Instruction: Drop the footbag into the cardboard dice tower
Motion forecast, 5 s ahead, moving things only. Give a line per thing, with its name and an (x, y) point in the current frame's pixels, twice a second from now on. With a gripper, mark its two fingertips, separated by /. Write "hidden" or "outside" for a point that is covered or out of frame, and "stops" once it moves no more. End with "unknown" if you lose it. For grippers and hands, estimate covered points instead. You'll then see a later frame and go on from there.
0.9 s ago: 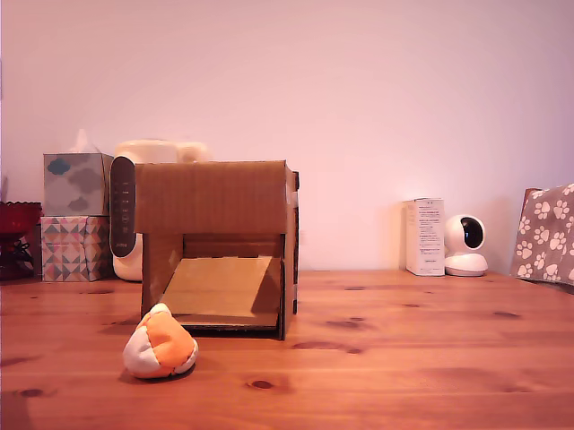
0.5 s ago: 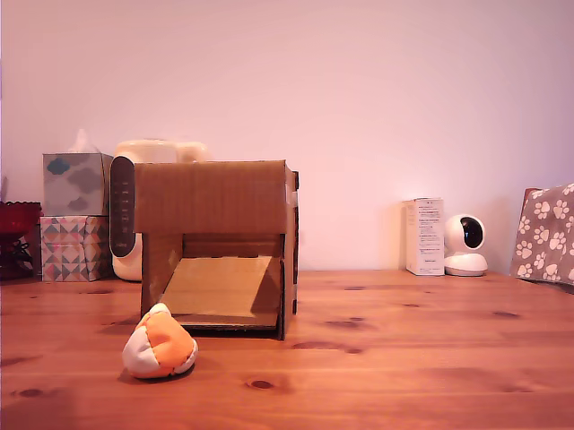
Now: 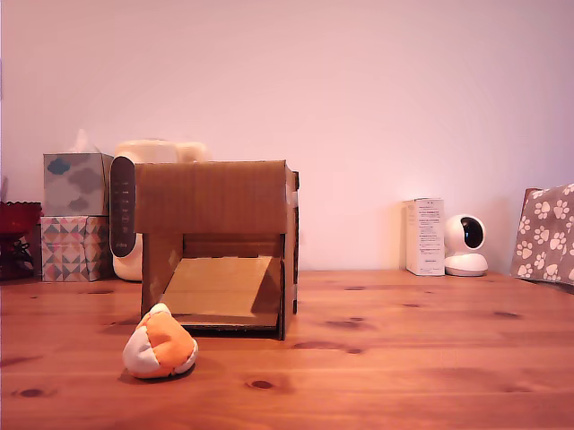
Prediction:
orange and white footbag: (161, 345) (161, 345) (161, 345) (161, 345) (160, 343) (157, 334) (139, 289) (129, 170) (159, 80) (219, 101) hidden
black robot gripper: outside (43, 183)/(4, 194) (107, 260)/(59, 266) (165, 299)/(118, 306) (187, 320)/(144, 321) (178, 324)/(147, 324) (158, 288)/(135, 290) (147, 167)/(123, 170) (174, 77)/(152, 81) (232, 96)/(214, 99) (245, 111)/(218, 117)

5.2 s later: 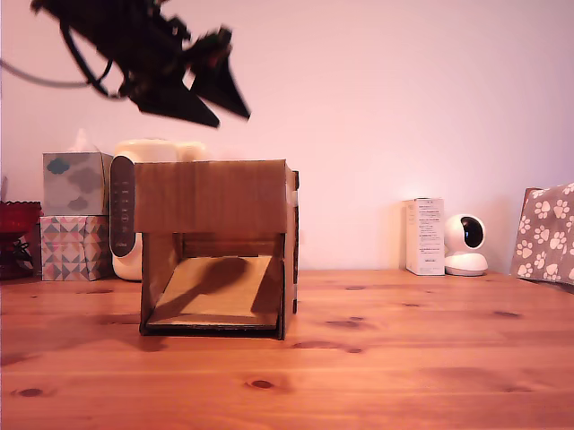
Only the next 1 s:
black robot gripper: (248, 116)/(217, 124) (228, 99)/(211, 107) (197, 105)/(191, 111)

